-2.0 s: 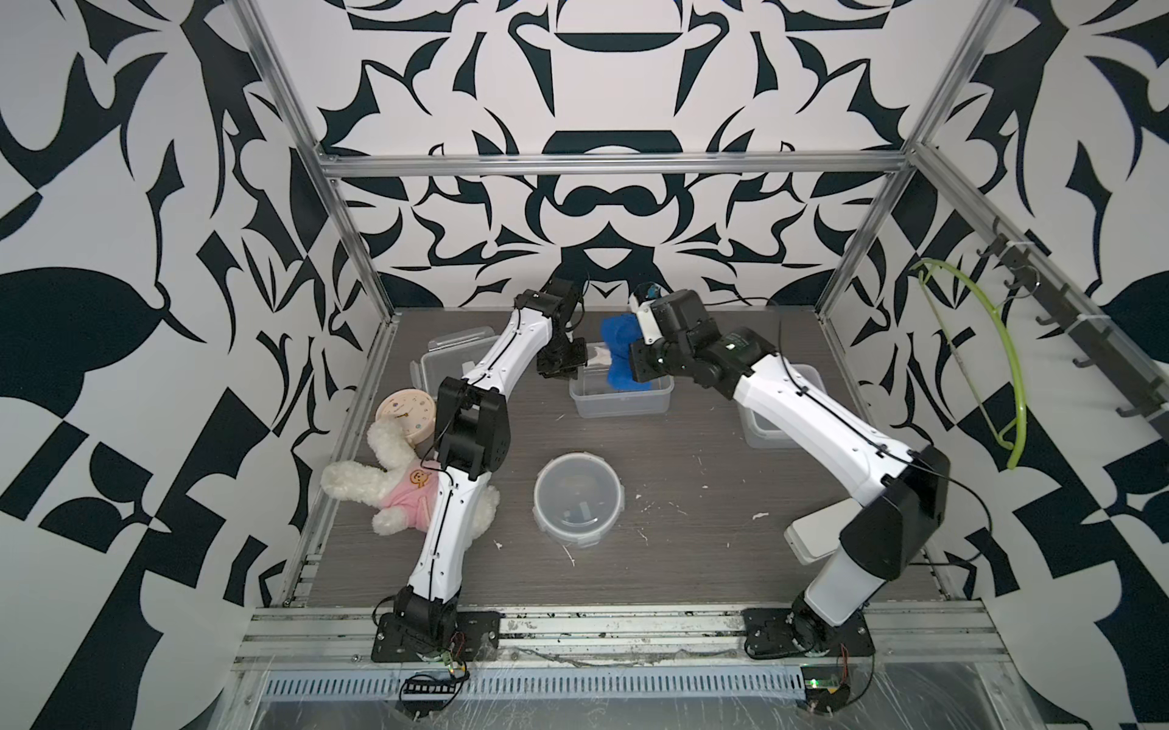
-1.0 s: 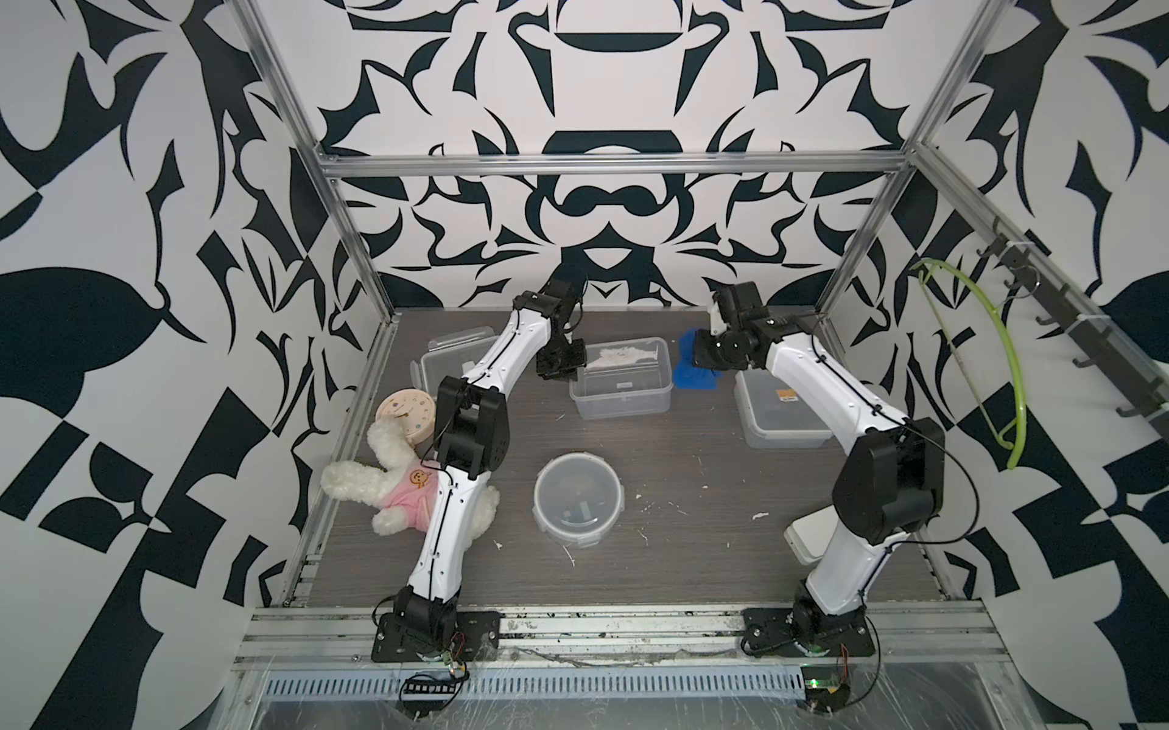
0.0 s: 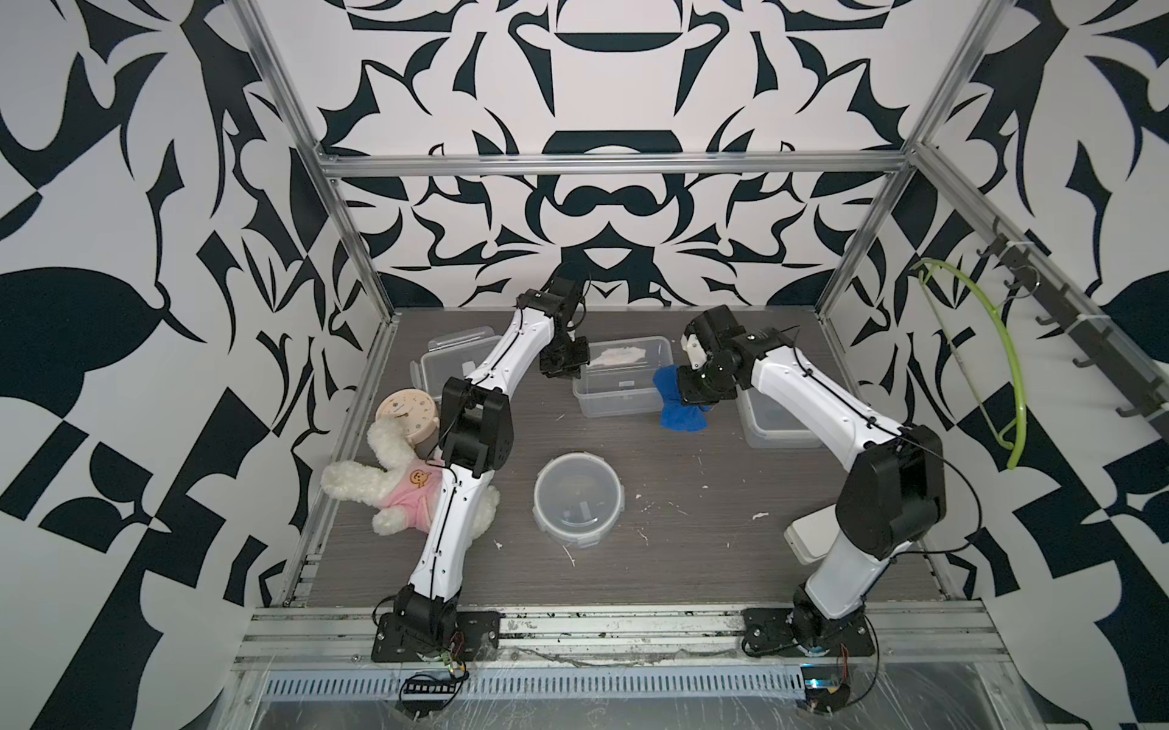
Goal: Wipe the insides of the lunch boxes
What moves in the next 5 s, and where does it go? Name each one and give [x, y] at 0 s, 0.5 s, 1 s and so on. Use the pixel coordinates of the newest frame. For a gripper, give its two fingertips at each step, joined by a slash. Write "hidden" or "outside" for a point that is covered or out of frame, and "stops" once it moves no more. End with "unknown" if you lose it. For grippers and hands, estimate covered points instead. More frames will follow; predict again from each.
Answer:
blue cloth: [680, 400] [657, 387] [635, 374] [645, 376] [598, 388] [617, 391] [630, 367] [643, 343] [678, 500] stops
clear rectangular lunch box: [625, 376] [626, 375] [628, 374] [630, 378] [621, 383] [628, 388] [600, 367] [572, 347] stops
robot's left gripper: [575, 376]/[578, 376] [576, 378]/[579, 377] [579, 379]/[582, 378] [584, 379]/[588, 378] [573, 382]/[576, 382] [581, 383]/[584, 383] [563, 374]/[566, 374] [526, 354]/[529, 353] [515, 354]/[530, 347] [509, 366]/[532, 357] [515, 463]/[548, 453]
robot's right gripper: [685, 396]/[688, 396] [619, 327]/[621, 327] [599, 375]/[601, 375] [655, 375]/[657, 374] [578, 401]/[579, 401] [636, 410]/[638, 410] [641, 349]/[643, 349] [651, 343]/[653, 344] [672, 493]/[695, 487] [688, 495]/[733, 482] [660, 503]/[692, 491]

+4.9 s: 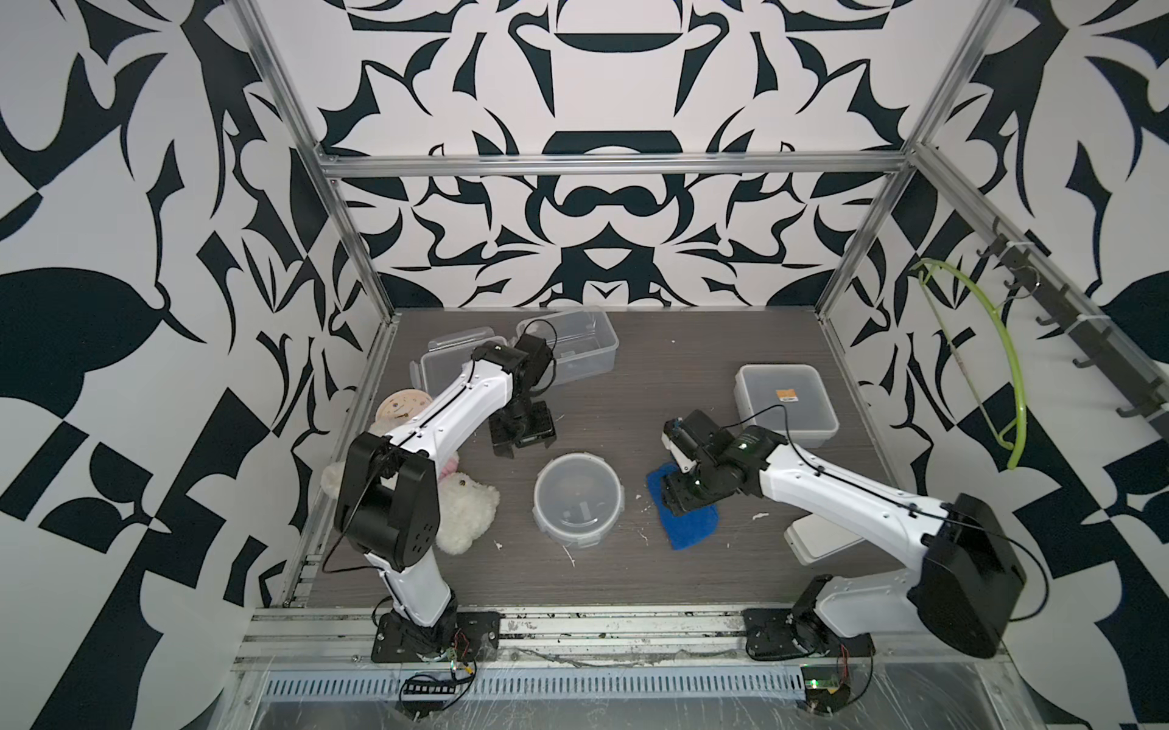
clear round lunch box with lid: [579, 498] [579, 498] [594, 484] [639, 412] [639, 391] [639, 390] [637, 389] stops
robot's left gripper: [514, 454]/[547, 445] [535, 496]/[574, 480] [555, 503]/[596, 487] [602, 406]/[636, 391] [589, 388]/[621, 372] [618, 365]/[642, 353] [628, 379]/[649, 366] [634, 378]/[653, 366] [639, 379]/[658, 367] [642, 374]/[661, 361] [571, 358]/[594, 345]
robot's right gripper: [666, 499]/[697, 488] [618, 483]/[650, 474] [605, 482]/[631, 483] [651, 406]/[675, 418] [662, 371]/[675, 386] [668, 391]/[682, 407] [663, 394]/[670, 407] [669, 391]/[671, 398] [668, 391]/[675, 399] [678, 411]/[698, 419] [679, 353]/[681, 353]

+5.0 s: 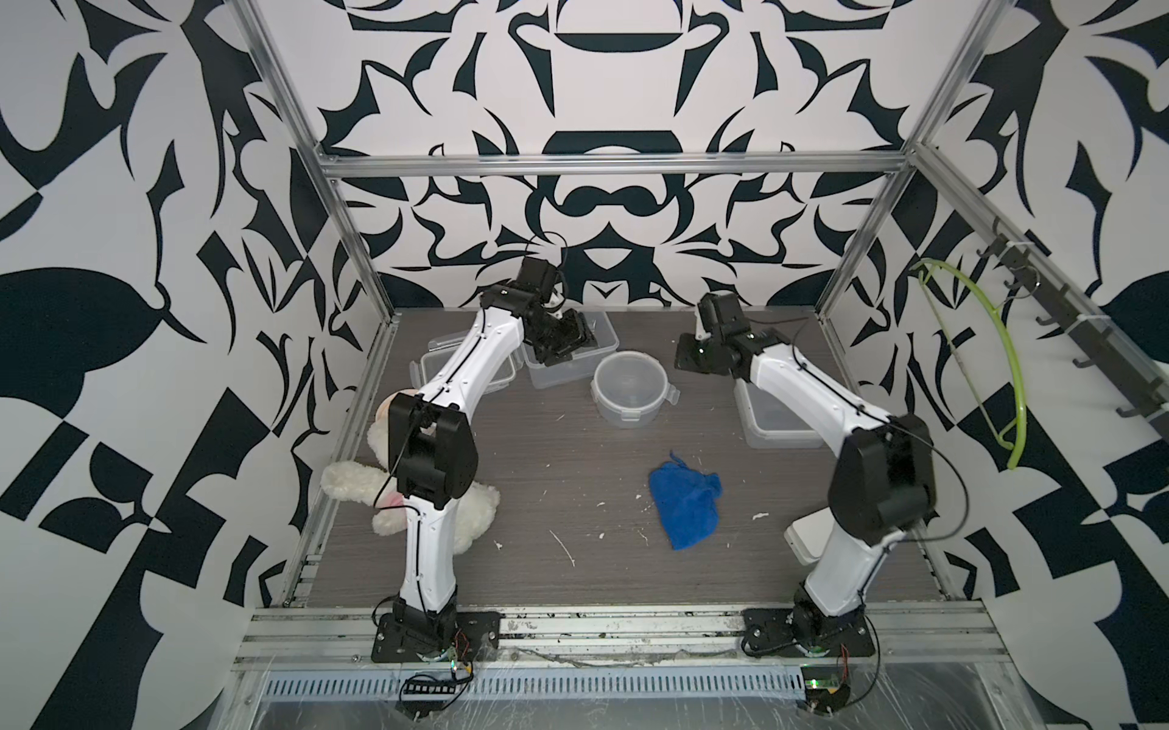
clear round lunch box with lid: [630, 389] [626, 392] [625, 404] [625, 407] [625, 407] [623, 407] [619, 409] [606, 405] [606, 405] [605, 412] [597, 418]
robot's left gripper: [575, 357]/[599, 344] [584, 393]/[609, 379] [601, 371]/[625, 358] [604, 368]/[629, 355] [608, 408]/[634, 396] [617, 405]/[640, 393] [625, 400]/[647, 388] [625, 395]/[647, 383] [559, 372]/[588, 359] [565, 390]/[592, 374] [624, 362]/[649, 347]
robot's right gripper: [683, 357]/[684, 358] [656, 370]/[657, 370] [666, 423]/[668, 423] [686, 398]/[704, 405] [648, 383]/[657, 395] [652, 386]/[654, 396] [652, 391]/[657, 397] [655, 404]/[666, 407] [650, 358]/[651, 358] [644, 405]/[645, 405] [669, 441]/[671, 441]

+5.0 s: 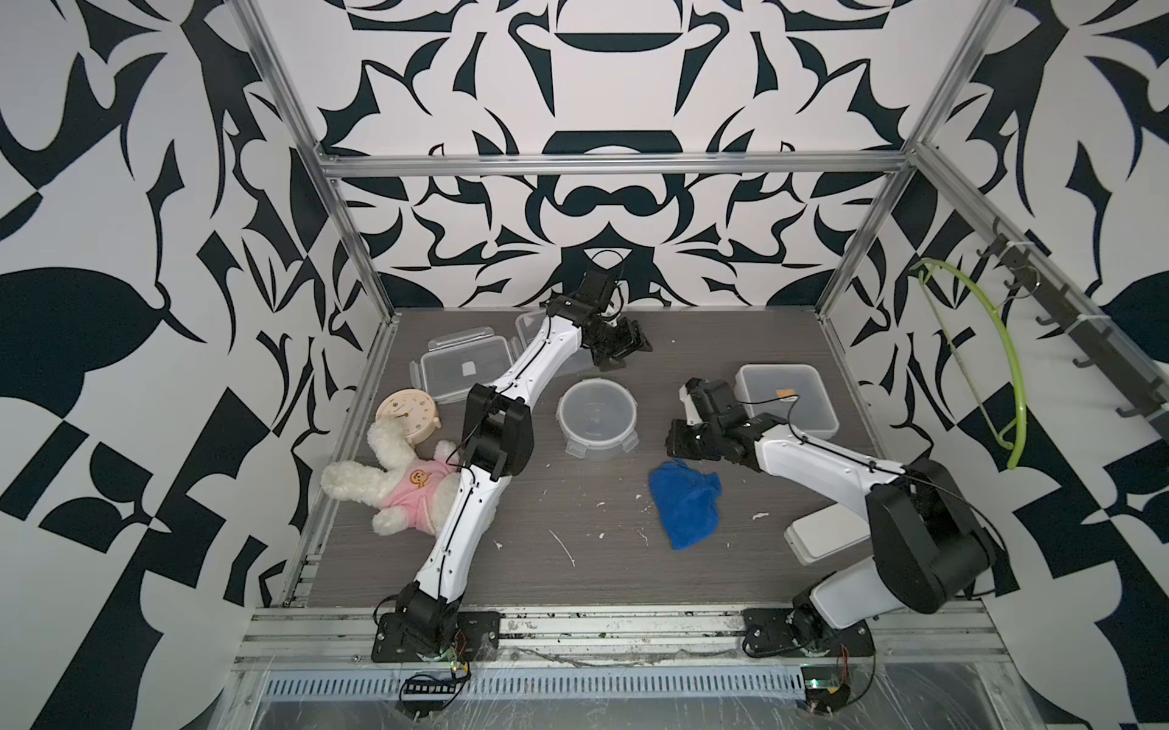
clear round lunch box with lid: [597, 418] [597, 418] [597, 418] [617, 394] [619, 396] [617, 392] [618, 397] [613, 404] [604, 405] [597, 409] [583, 418]
robot's left gripper: [624, 362]/[649, 347] [574, 406]/[606, 391] [564, 434]/[596, 417] [582, 392]/[610, 376] [586, 393]/[612, 377] [586, 388]/[611, 372] [586, 385]/[610, 369] [579, 391]/[608, 377] [575, 400]/[605, 385] [567, 411]/[597, 396] [553, 404]/[583, 387]
robot's right gripper: [669, 441]/[671, 441] [641, 393]/[651, 402] [631, 382]/[638, 393] [645, 384]/[650, 396] [653, 389]/[655, 397] [650, 382]/[656, 389] [652, 387]/[667, 390] [654, 373]/[664, 374] [653, 399]/[665, 399] [643, 334]/[644, 334] [613, 393]/[615, 392]

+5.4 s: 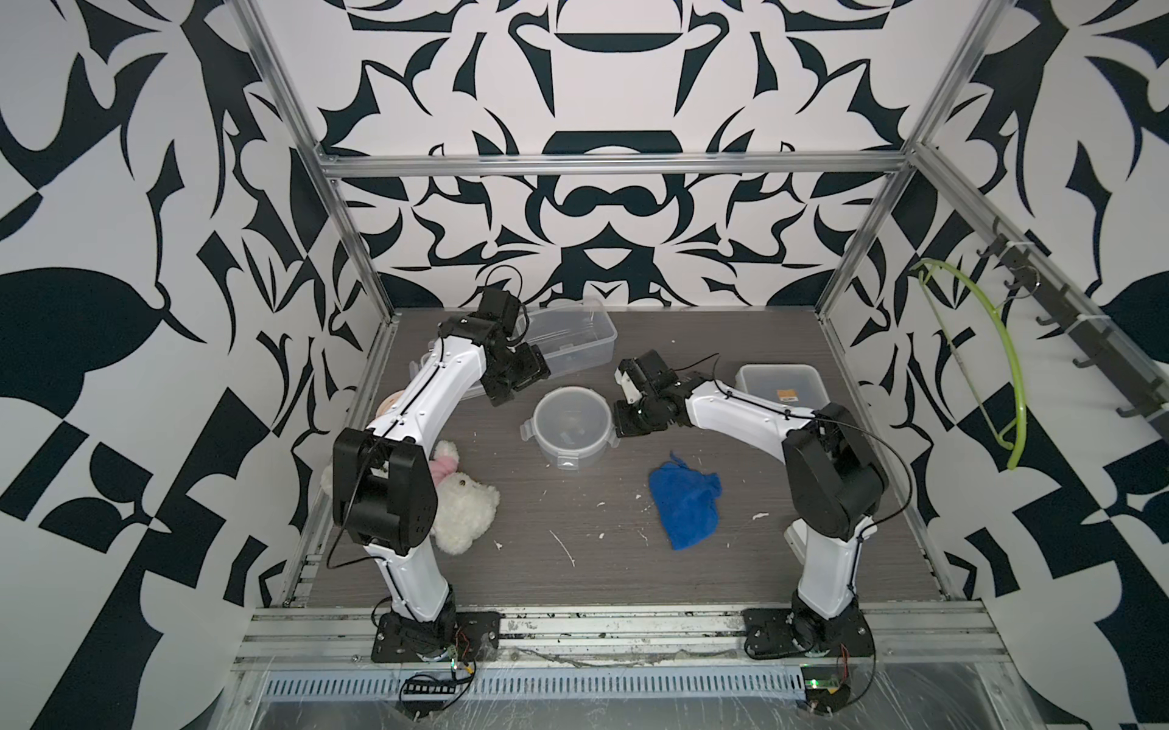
clear round lunch box with lid: [572, 425] [588, 420] [596, 409] [597, 407] [597, 400] [600, 395] [597, 393] [596, 395] [605, 402] stops
robot's left gripper: [515, 395]/[547, 377] [548, 408]/[578, 391] [586, 355]/[613, 338] [564, 385]/[593, 368] [573, 399]/[599, 382] [576, 395]/[601, 378] [584, 381]/[609, 364] [614, 357]/[638, 340] [609, 379]/[633, 364] [625, 382]/[649, 368] [626, 384]/[650, 370]
robot's right gripper: [618, 425]/[620, 425] [625, 435]/[626, 435] [626, 442]/[628, 442] [645, 408]/[660, 416] [623, 405]/[629, 415] [629, 400]/[633, 407] [631, 399]/[639, 405] [623, 409]/[628, 416] [635, 412]/[640, 420] [656, 404]/[658, 404] [653, 410]/[666, 420]

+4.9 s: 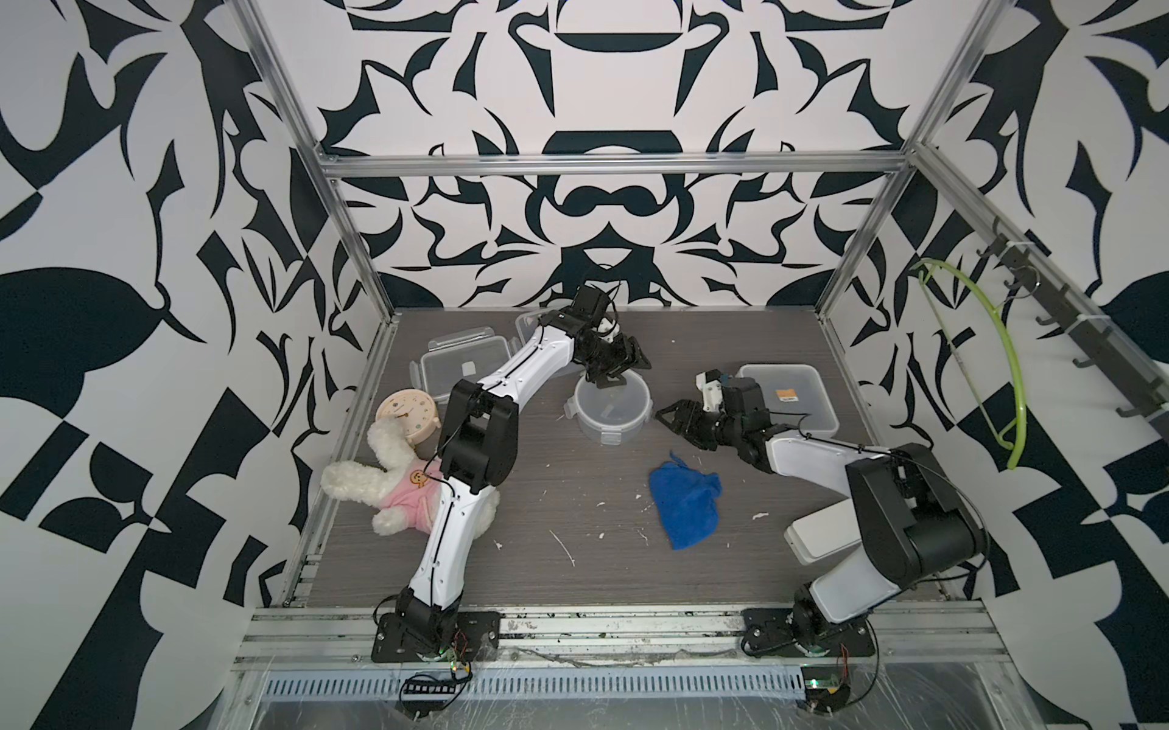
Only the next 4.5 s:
clear round lunch box with lid: [612, 405] [612, 405] [611, 404] [607, 400] [601, 391] [604, 387] [596, 389] stops
robot's left gripper: [626, 383]/[650, 369] [626, 384]/[649, 370] [629, 384]/[651, 370] [631, 385]/[653, 371] [633, 384]/[654, 370] [638, 386]/[659, 372] [595, 364]/[618, 346] [575, 386]/[597, 369] [579, 383]/[601, 366] [589, 382]/[610, 365]
robot's right gripper: [657, 415]/[673, 426] [645, 399]/[647, 406] [642, 404]/[645, 415] [641, 407]/[643, 415] [637, 400]/[646, 407] [652, 414]/[660, 415] [650, 366]/[665, 374] [622, 361]/[631, 373] [612, 360]/[618, 374] [612, 364]/[615, 372]

